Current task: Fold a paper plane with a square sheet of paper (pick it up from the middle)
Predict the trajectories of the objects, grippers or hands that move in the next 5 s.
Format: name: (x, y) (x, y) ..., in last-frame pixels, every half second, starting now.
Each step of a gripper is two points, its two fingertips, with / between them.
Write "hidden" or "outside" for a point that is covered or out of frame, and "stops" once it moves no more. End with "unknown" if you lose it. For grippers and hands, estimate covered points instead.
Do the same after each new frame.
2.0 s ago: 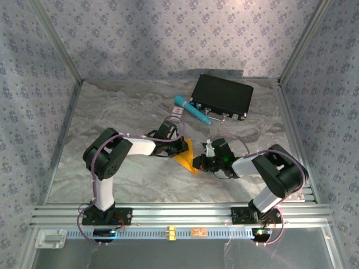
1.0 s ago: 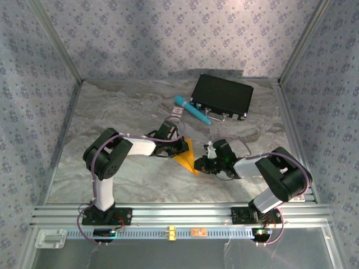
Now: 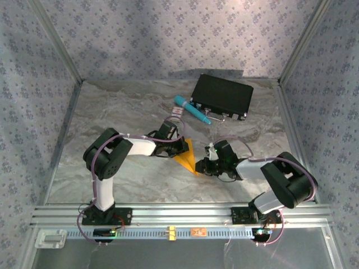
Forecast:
robot's right gripper: (194, 169)/(196, 170) (195, 170)/(196, 171) (197, 172)/(197, 172) (197, 172)/(198, 173) (198, 173)/(199, 173) (199, 173)/(200, 174) (197, 166)/(197, 166) (188, 164)/(188, 164) (190, 167)/(191, 167) (195, 171)/(195, 171) (200, 176)/(200, 176)

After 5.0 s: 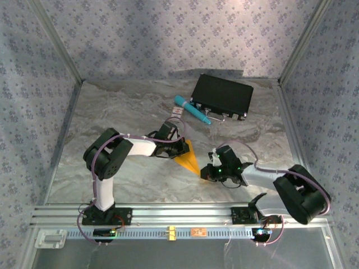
robot's right gripper: (200, 176)/(200, 176) (198, 168)/(198, 168) (189, 160)/(190, 160) (191, 162)/(192, 162) (192, 162)/(192, 162) (192, 162)/(192, 162) (192, 162)/(192, 162) (188, 162)/(189, 162) (196, 170)/(196, 170) (192, 160)/(192, 160) (192, 162)/(192, 162)

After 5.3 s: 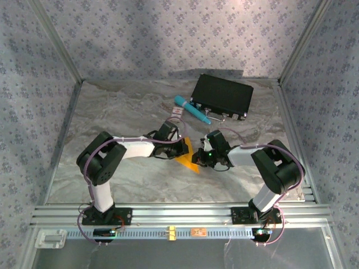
robot's left gripper: (188, 153)/(188, 152) (189, 156)/(189, 156) (183, 150)/(183, 150) (178, 144)/(178, 144) (172, 137)/(172, 137) (172, 132)/(172, 132) (181, 144)/(181, 144) (173, 139)/(173, 138) (184, 140)/(185, 140) (184, 148)/(184, 147) (184, 148)/(184, 148)

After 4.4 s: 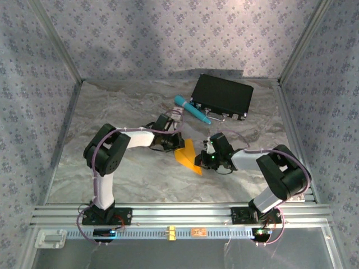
robot's right gripper: (194, 163)/(194, 164) (186, 159)/(186, 159) (196, 168)/(196, 168) (202, 161)/(207, 163) (204, 165)/(209, 168) (202, 167)/(206, 169) (200, 168)/(204, 171) (198, 170)/(203, 173) (198, 171)/(203, 174) (196, 169)/(200, 172) (195, 164)/(199, 167)

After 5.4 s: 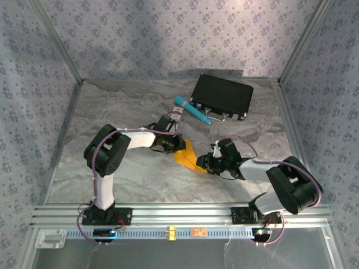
folded orange paper: (187, 155) (186, 155) (190, 150) (200, 141) (205, 136) (201, 149) (192, 158) (193, 158) (191, 157) stops
robot's left gripper: (185, 149)/(186, 149) (184, 149)/(187, 148) (180, 139)/(188, 136) (171, 139)/(180, 135) (160, 137)/(169, 133) (148, 138)/(158, 133) (142, 140)/(151, 134) (152, 142)/(159, 138) (157, 143)/(162, 140) (165, 143)/(168, 142) (185, 143)/(186, 142)
robot's right gripper: (195, 164)/(198, 166) (196, 165)/(197, 166) (199, 161)/(199, 161) (208, 156)/(209, 156) (215, 154)/(215, 154) (206, 162)/(207, 161) (186, 172)/(192, 168) (191, 161)/(193, 161) (189, 163)/(191, 163) (184, 158)/(186, 160) (203, 151)/(205, 153)

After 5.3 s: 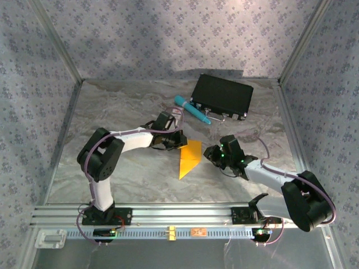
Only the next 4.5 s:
robot's left gripper: (187, 145)/(187, 144) (186, 150)/(187, 150) (186, 150)/(187, 150) (186, 150)/(186, 150) (186, 150)/(186, 150) (186, 151)/(186, 151) (186, 151)/(186, 151) (186, 151)/(186, 151) (184, 152)/(186, 151) (183, 149)/(186, 148)
robot's right gripper: (205, 153)/(208, 156) (202, 154)/(206, 157) (200, 158)/(204, 161) (198, 157)/(201, 161) (196, 154)/(200, 158) (194, 151)/(197, 154) (193, 151)/(196, 153) (193, 152)/(195, 153) (195, 153)/(195, 153) (201, 152)/(201, 152)

